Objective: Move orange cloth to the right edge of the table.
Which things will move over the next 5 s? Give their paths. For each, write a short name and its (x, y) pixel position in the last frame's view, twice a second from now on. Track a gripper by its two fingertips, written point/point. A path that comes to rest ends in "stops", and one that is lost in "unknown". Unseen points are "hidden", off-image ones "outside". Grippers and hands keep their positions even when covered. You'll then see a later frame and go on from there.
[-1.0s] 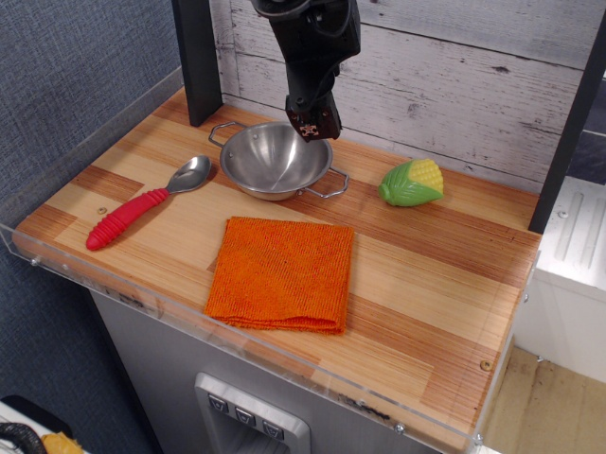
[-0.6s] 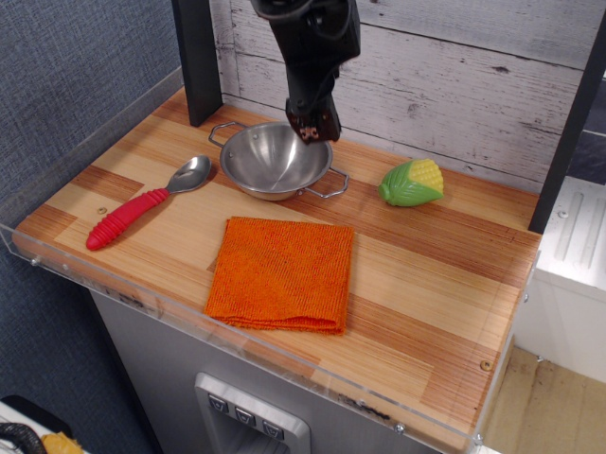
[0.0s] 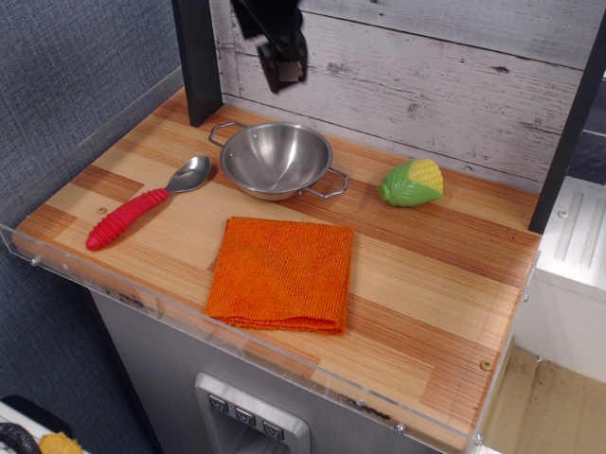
orange cloth: (282, 274) (282, 274) (282, 274) (282, 274) (282, 274) (282, 274) (285, 274) (318, 272) (352, 273) (410, 287) (462, 303)
black robot gripper: (278, 91)/(249, 36) (222, 162)/(170, 107) (257, 199)/(197, 147) (249, 254)/(195, 212) (243, 289)/(192, 253) (247, 310)/(203, 272) (250, 313)/(208, 275) (279, 308)/(240, 267) (312, 306)/(275, 264) (370, 319)/(336, 272) (427, 337)/(394, 284)

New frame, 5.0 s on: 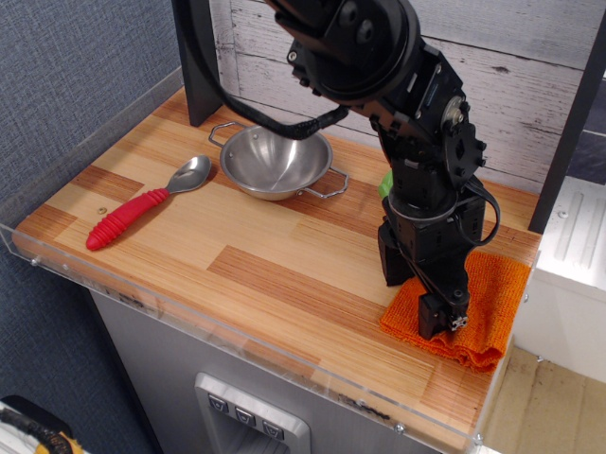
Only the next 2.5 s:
orange cloth: (462, 303) (442, 299) stops
black robot gripper: (427, 337)/(394, 284) (390, 318)/(354, 266) (388, 303)/(351, 251) (398, 281)/(362, 227) (374, 223)/(332, 165) (348, 171)/(300, 109)

